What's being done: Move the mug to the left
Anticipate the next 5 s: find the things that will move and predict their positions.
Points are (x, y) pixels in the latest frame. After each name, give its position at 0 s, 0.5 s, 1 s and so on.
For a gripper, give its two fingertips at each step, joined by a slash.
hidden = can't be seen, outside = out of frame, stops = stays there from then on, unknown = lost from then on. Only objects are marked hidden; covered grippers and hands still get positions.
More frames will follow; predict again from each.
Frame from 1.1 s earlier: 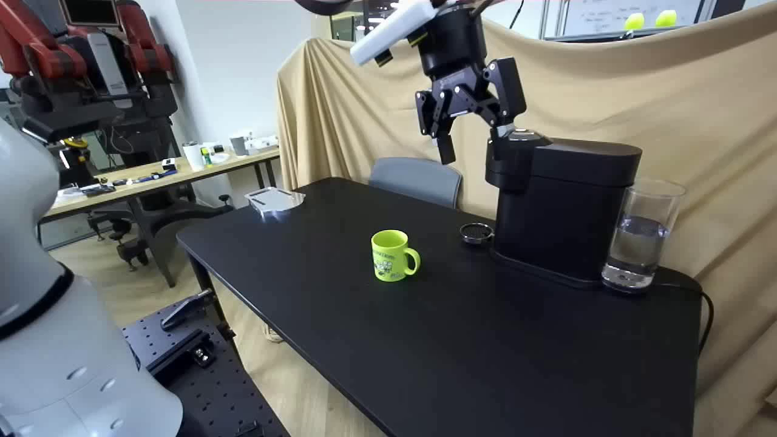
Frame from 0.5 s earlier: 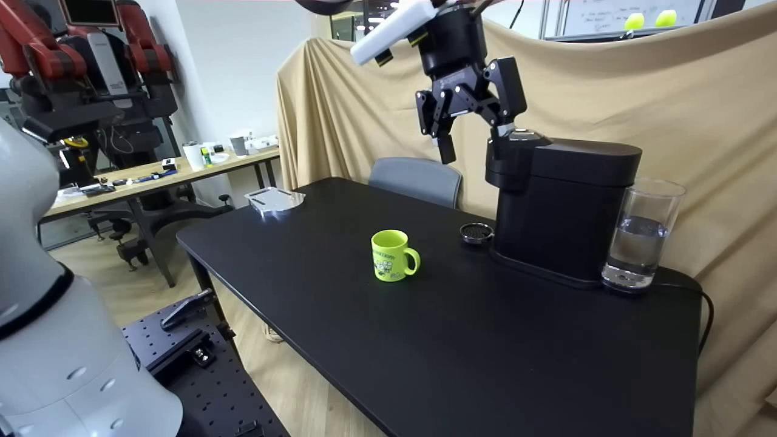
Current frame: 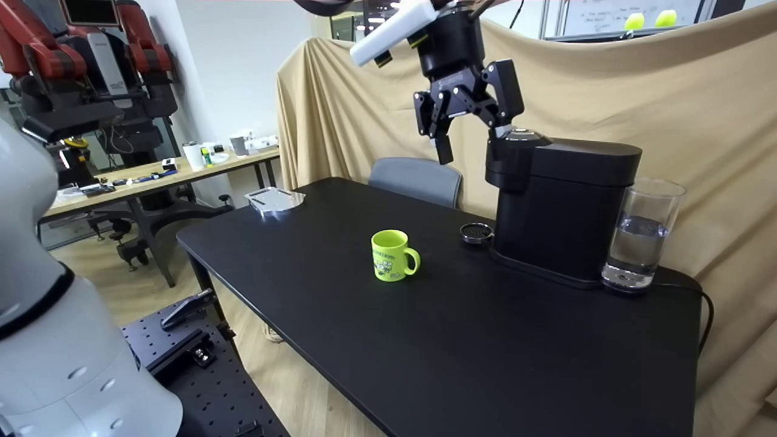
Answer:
green mug: (393, 256) (393, 256) (393, 256) (393, 256) (393, 256) (393, 256) (396, 256) (399, 255) (401, 254) (392, 246) (380, 241)
robot gripper: (446, 163)/(498, 160) (394, 167)/(439, 170) (383, 176)/(426, 181) (374, 198)/(413, 203) (371, 224)/(406, 231) (381, 234)/(415, 241) (391, 237)/(417, 243) (401, 240)/(419, 244) (409, 242)/(418, 244) (399, 234)/(406, 236) (386, 229)/(396, 231)

